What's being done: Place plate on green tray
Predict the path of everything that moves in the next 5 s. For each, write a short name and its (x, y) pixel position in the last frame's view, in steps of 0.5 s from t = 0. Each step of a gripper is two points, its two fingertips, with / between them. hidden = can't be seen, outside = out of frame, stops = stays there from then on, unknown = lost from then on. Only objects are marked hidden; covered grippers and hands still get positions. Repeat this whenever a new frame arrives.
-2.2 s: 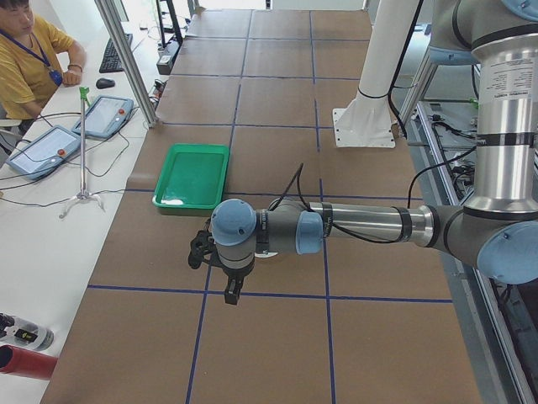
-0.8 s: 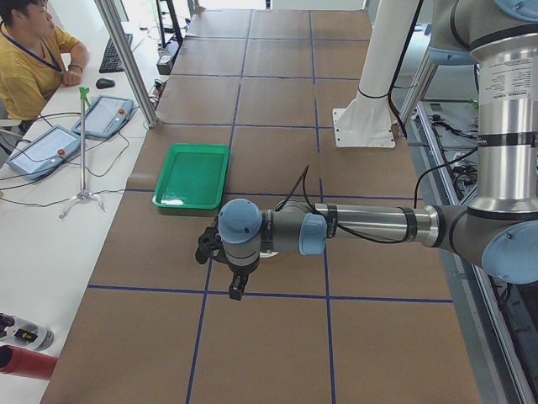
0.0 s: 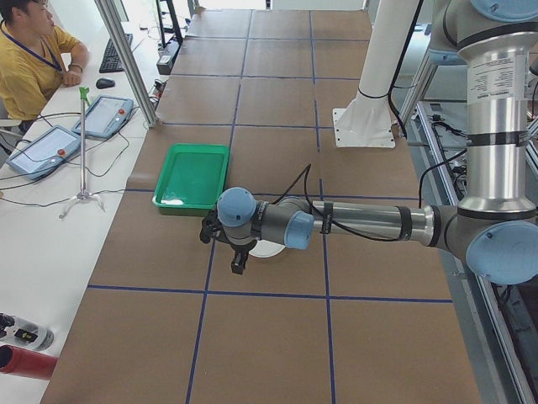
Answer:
white plate with yellow utensil: (262, 237) (262, 237) (262, 237) (262, 237) (262, 237) (262, 236) (262, 235) (259, 222) (253, 201) (246, 179) (222, 171)
black robot gripper: (237, 274)/(240, 268) (249, 269)/(251, 263) (260, 265)/(262, 259) (268, 265)/(269, 259) (272, 270)/(272, 263) (271, 269)/(271, 263) (270, 267)/(270, 262) (265, 253)/(265, 248) (257, 231)/(258, 226) (248, 208)/(249, 203) (226, 199)/(227, 194)

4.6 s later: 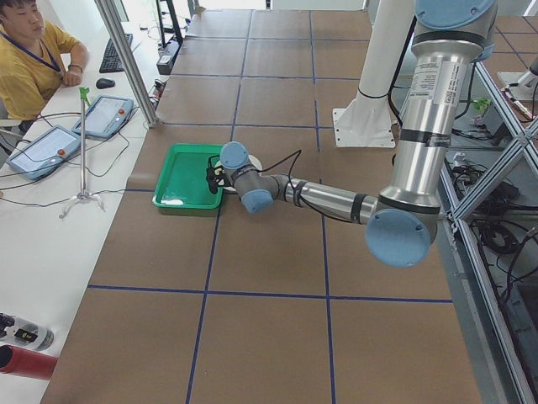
white plate with yellow utensil: (238, 173) (218, 171) (198, 170) (193, 171) (192, 174) stops
black robot gripper: (240, 202)/(241, 197) (222, 199)/(223, 194) (204, 195)/(205, 190) (201, 195)/(202, 190) (202, 197)/(203, 191) (205, 208)/(206, 202) (211, 252)/(213, 246) (201, 305)/(204, 297) (202, 303)/(205, 295) stops

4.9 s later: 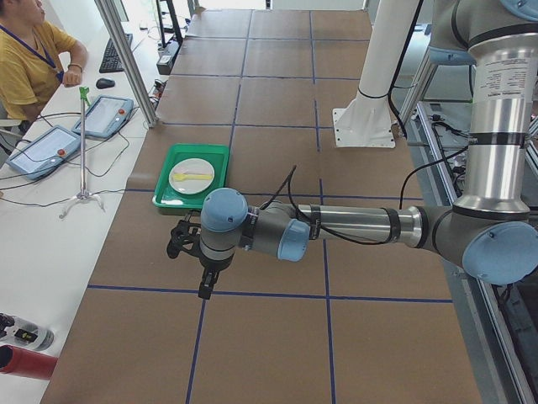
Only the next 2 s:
black robot gripper: (203, 299)/(207, 291) (209, 302)/(212, 295) (214, 305)/(218, 298) (221, 308)/(224, 301) (232, 310)/(234, 301)

